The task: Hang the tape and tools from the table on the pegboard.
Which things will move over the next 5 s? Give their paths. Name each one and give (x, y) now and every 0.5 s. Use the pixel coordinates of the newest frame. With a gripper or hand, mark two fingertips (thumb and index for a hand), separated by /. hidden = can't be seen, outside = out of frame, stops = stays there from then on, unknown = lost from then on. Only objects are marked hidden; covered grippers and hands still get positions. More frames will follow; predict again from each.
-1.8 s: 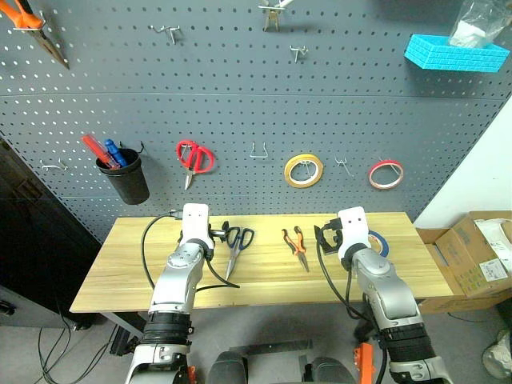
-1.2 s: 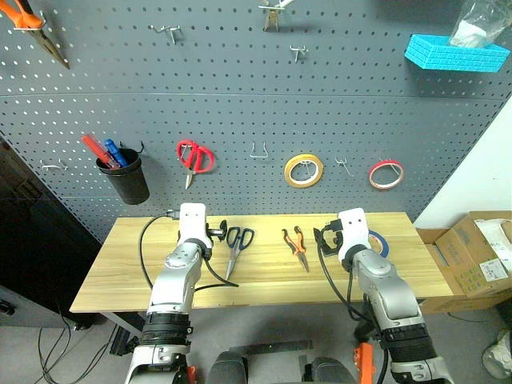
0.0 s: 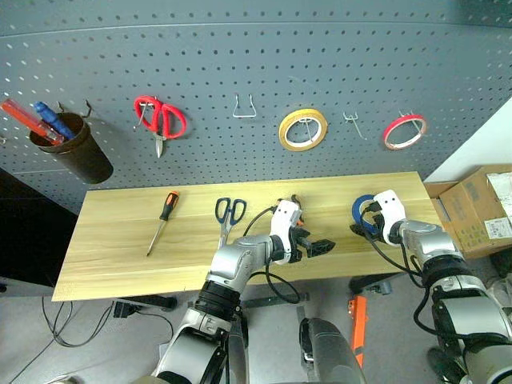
blue tape roll: (370, 211) (372, 209) (377, 216) (385, 203) (373, 185) (361, 166) (353, 154) (351, 158) (348, 162) (343, 160) (350, 151)
orange and black pliers: (297, 222) (297, 220) (298, 219) (296, 229) (295, 231) (295, 234) (294, 235) (294, 235) (294, 235) (294, 233) (297, 226)
blue-handled scissors: (227, 222) (228, 220) (228, 220) (229, 230) (230, 234) (231, 238) (231, 240) (232, 240) (232, 240) (232, 238) (236, 229)
orange and black screwdriver: (164, 219) (163, 216) (164, 215) (166, 226) (169, 229) (173, 233) (174, 234) (175, 234) (175, 234) (174, 232) (178, 222)
left gripper: (309, 233)/(334, 243) (305, 234)/(331, 244) (310, 226)/(336, 237) (301, 197)/(324, 206) (300, 189)/(323, 198) (298, 181)/(323, 189) (301, 178)/(326, 186) (302, 178)/(327, 186) (303, 178)/(328, 186) (282, 210)/(307, 217) (251, 246)/(278, 250)
right gripper: (375, 209)/(350, 226) (380, 205)/(357, 221) (376, 217)/(366, 222) (372, 215)/(362, 219) (361, 196)/(351, 201) (349, 177)/(340, 184) (341, 164)/(331, 172) (344, 168)/(327, 181) (348, 172)/(324, 190) (332, 189)/(306, 208) (308, 205)/(287, 222)

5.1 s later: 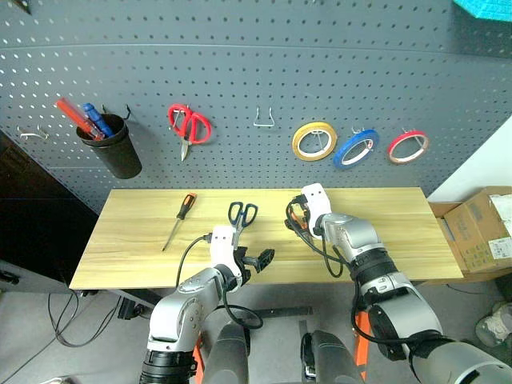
blue tape roll: (356, 149) (364, 136) (364, 137) (369, 137) (367, 146) (364, 157) (364, 166) (383, 172) (391, 175) (394, 176) (389, 174)
orange and black pliers: (299, 223) (302, 218) (302, 217) (300, 220) (285, 182) (268, 133) (252, 86) (268, 68) (291, 85) (306, 79) (315, 84)
blue-handled scissors: (238, 226) (235, 218) (235, 218) (237, 217) (240, 222) (243, 228) (248, 233) (258, 231) (265, 230) stops
orange and black screwdriver: (181, 218) (174, 210) (174, 210) (175, 209) hidden hidden hidden (211, 213) (217, 212) stops
left gripper: (246, 247)/(274, 250) (250, 244)/(278, 247) (255, 246)/(282, 250) (260, 224)/(288, 230) (252, 205)/(280, 209) (241, 187)/(269, 188) (231, 170)/(260, 170) (224, 162)/(253, 163) (223, 166)/(253, 165) (227, 165)/(257, 166) (231, 165)/(260, 166)
right gripper: (304, 205)/(286, 222) (310, 208)/(294, 221) (305, 214)/(295, 220) (305, 221)/(296, 228) (290, 188)/(281, 194) (272, 145)/(263, 149) (256, 105)/(247, 108) (269, 85)/(260, 88) (289, 87)/(280, 89) (304, 82)/(294, 85) (312, 89)/(302, 92)

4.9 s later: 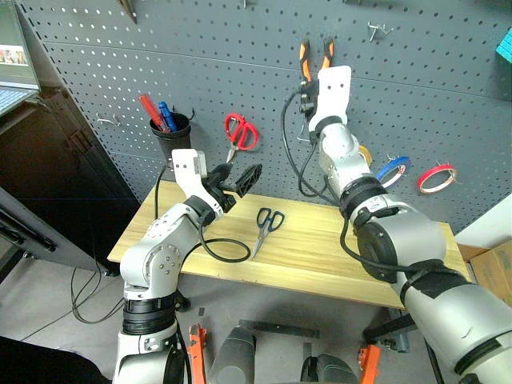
blue tape roll: (390, 174) (388, 174) (386, 173) (374, 165) (362, 157) (352, 149) (349, 146) (346, 146) (347, 148) (352, 156) (360, 165)
orange and black pliers: (316, 77) (310, 112) (299, 133) (283, 127) (267, 121) (253, 115) (246, 113) (243, 113) (245, 115) (254, 122) (266, 130)
blue-handled scissors: (266, 230) (264, 230) (262, 230) (254, 229) (245, 228) (237, 226) (231, 225) (227, 222) (214, 218) (202, 197) (197, 163)
orange and black screwdriver: (217, 212) (216, 212) (214, 212) (201, 215) (188, 217) (176, 218) (172, 219) (170, 220) (171, 221) (177, 222) (187, 224)
left gripper: (231, 164)/(261, 166) (229, 167)/(259, 168) (230, 167)/(259, 168) (224, 188)/(254, 189) (219, 208)/(248, 210) (216, 227)/(246, 230) (211, 233)/(238, 237) (213, 232)/(228, 234) (205, 229)/(213, 230) (195, 211)/(201, 213) (190, 183)/(196, 186)
right gripper: (314, 82)/(303, 85) (307, 117)/(298, 120) (308, 132)/(287, 138) (302, 165)/(286, 182) (295, 198)/(285, 226) (291, 225)/(285, 260) (294, 220)/(286, 253) (296, 213)/(287, 246) (284, 197)/(269, 228) (277, 179)/(257, 208) (278, 162)/(256, 189)

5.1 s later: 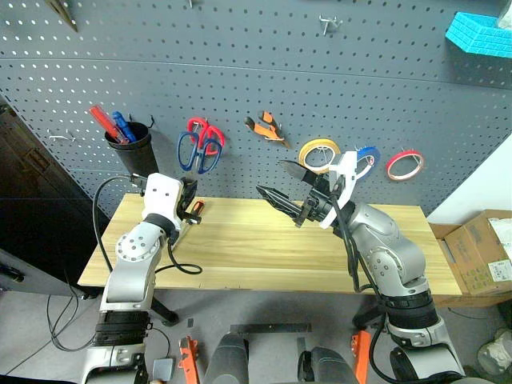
blue tape roll: (360, 165) (359, 166) (358, 167) (356, 165) (354, 155) (353, 133) (351, 118) (352, 114) (352, 112) stops
orange and black pliers: (266, 130) (266, 131) (266, 133) (265, 131) (258, 120) (242, 96) (228, 79) (224, 73) (223, 71) (221, 69) (221, 67)
blue-handled scissors: (197, 160) (200, 156) (202, 152) (204, 150) (192, 142) (168, 125) (150, 114) (141, 108) (139, 105) stops
orange and black screwdriver: (188, 224) (189, 224) (188, 226) (187, 225) (181, 220) (174, 206) (173, 195) (171, 189) (169, 187) stops
left gripper: (190, 179)/(196, 182) (194, 174)/(201, 177) (190, 168)/(205, 172) (174, 177)/(208, 181) (155, 196)/(191, 200) (154, 200)/(191, 203) (158, 195)/(196, 197) (156, 191)/(194, 193) (153, 185)/(190, 187) (146, 187)/(182, 190) (149, 187)/(185, 191)
right gripper: (278, 161)/(256, 187) (282, 159)/(258, 184) (285, 157)/(260, 181) (280, 159)/(255, 184) (257, 171)/(233, 198) (259, 180)/(235, 205) (267, 179)/(243, 202) (266, 176)/(241, 197) (267, 176)/(243, 196) (274, 175)/(248, 195) (278, 173)/(251, 192)

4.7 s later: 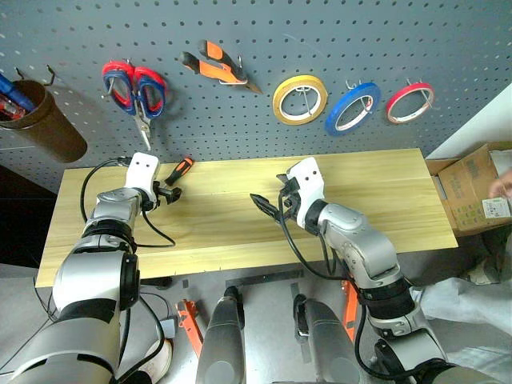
blue tape roll: (353, 109) (354, 108) (354, 107) (354, 107) (354, 109) (350, 116) (352, 131) (359, 150) (356, 149) (354, 138) (354, 137)
orange and black pliers: (221, 68) (221, 67) (221, 66) (221, 66) (221, 68) (223, 76) (238, 92) (260, 112) (257, 111) (247, 100) (246, 99)
blue-handled scissors: (138, 102) (136, 103) (135, 103) (136, 103) (137, 104) (139, 109) (159, 119) (191, 132) (186, 131) (174, 125) (173, 125)
orange and black screwdriver: (166, 185) (168, 185) (170, 186) (175, 189) (181, 194) (187, 210) (200, 223) (214, 227) (212, 228) (206, 224) (206, 224)
left gripper: (144, 188)/(180, 191) (153, 187)/(188, 192) (162, 186)/(193, 192) (170, 184)/(188, 192) (177, 190)/(184, 194) (176, 208)/(183, 211) (167, 213)/(175, 216) (167, 213)/(179, 214) (182, 228)/(212, 232) (189, 227)/(216, 233) (194, 228)/(220, 234)
right gripper: (277, 175)/(250, 194) (279, 172)/(252, 191) (281, 169)/(254, 188) (281, 168)/(255, 187) (279, 168)/(254, 187) (268, 174)/(246, 197) (262, 169)/(241, 194) (254, 164)/(229, 191) (254, 200)/(235, 232) (258, 214)/(242, 246) (258, 214)/(242, 244)
human hand: (504, 194)/(490, 194) (493, 236)/(479, 234) (490, 268)/(476, 267) (510, 263)/(504, 266) (510, 255)/(504, 258) outside outside outside outside outside outside

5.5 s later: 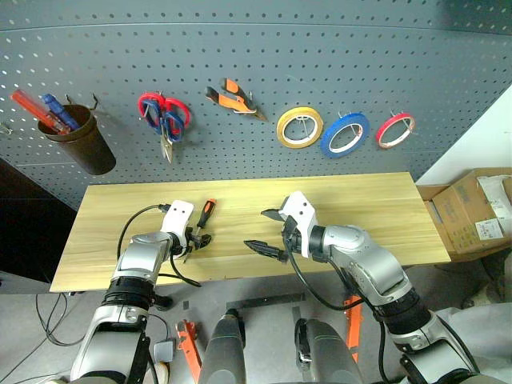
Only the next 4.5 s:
blue tape roll: (345, 134) (348, 134) (349, 133) (346, 134) (355, 148) (361, 166) (358, 166) (351, 167) (348, 170) (343, 172)
orange and black pliers: (236, 100) (238, 98) (238, 97) (234, 98) (253, 110) (271, 126) (267, 127) (262, 130) (261, 133) (258, 140)
blue-handled scissors: (164, 127) (164, 126) (163, 125) (161, 126) (183, 130) (207, 140) (204, 143) (200, 145) (200, 148) (199, 155)
orange and black screwdriver: (201, 226) (202, 226) (202, 222) (177, 209) (111, 128) (103, 66) (114, 82) (113, 112) (123, 131) (126, 136)
left gripper: (188, 230)/(210, 237) (198, 218)/(218, 224) (204, 212)/(211, 215) (177, 199)/(186, 202) (109, 116)/(121, 118) (98, 57)/(109, 59) (108, 76)/(120, 77) (100, 103)/(116, 102) (94, 103)/(126, 98) (144, 126)/(183, 122)
right gripper: (261, 213)/(244, 242) (262, 207)/(245, 235) (262, 206)/(245, 234) (255, 185)/(234, 212) (233, 127)/(204, 150) (228, 117)/(199, 140) (238, 119)/(210, 140) (243, 123)/(216, 144) (246, 127)/(219, 149) (287, 158)/(257, 178)

